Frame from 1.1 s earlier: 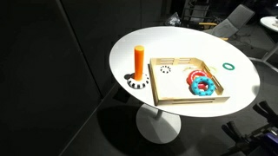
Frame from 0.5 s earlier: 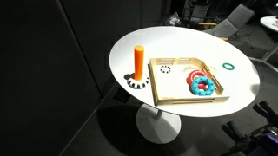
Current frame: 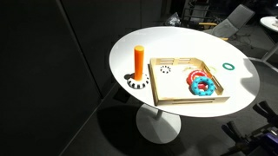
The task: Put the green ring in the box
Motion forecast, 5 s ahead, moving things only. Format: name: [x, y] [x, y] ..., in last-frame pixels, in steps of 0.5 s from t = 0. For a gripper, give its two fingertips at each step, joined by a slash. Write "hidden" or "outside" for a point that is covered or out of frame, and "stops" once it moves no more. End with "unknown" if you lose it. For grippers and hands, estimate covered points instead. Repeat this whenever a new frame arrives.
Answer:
gripper: outside outside/[271, 44] [256, 46]/[244, 51] [240, 54]/[229, 59] [235, 56]/[224, 61] [235, 58]/[223, 63] [234, 60]/[223, 65] [234, 63]/[222, 68] [235, 63]/[223, 68] [233, 65]/[223, 68] [233, 64]/[224, 67]

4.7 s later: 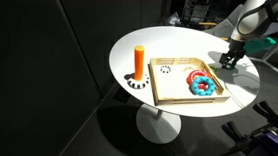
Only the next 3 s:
green ring: [228, 66] [227, 61] [219, 49] [206, 47] [192, 67] stops
gripper: [233, 65]/[224, 68] [232, 59]/[223, 62] [224, 47]/[215, 50] [210, 43]/[203, 48] [209, 42]/[200, 50] [219, 41]/[210, 50] [228, 40]/[220, 48]

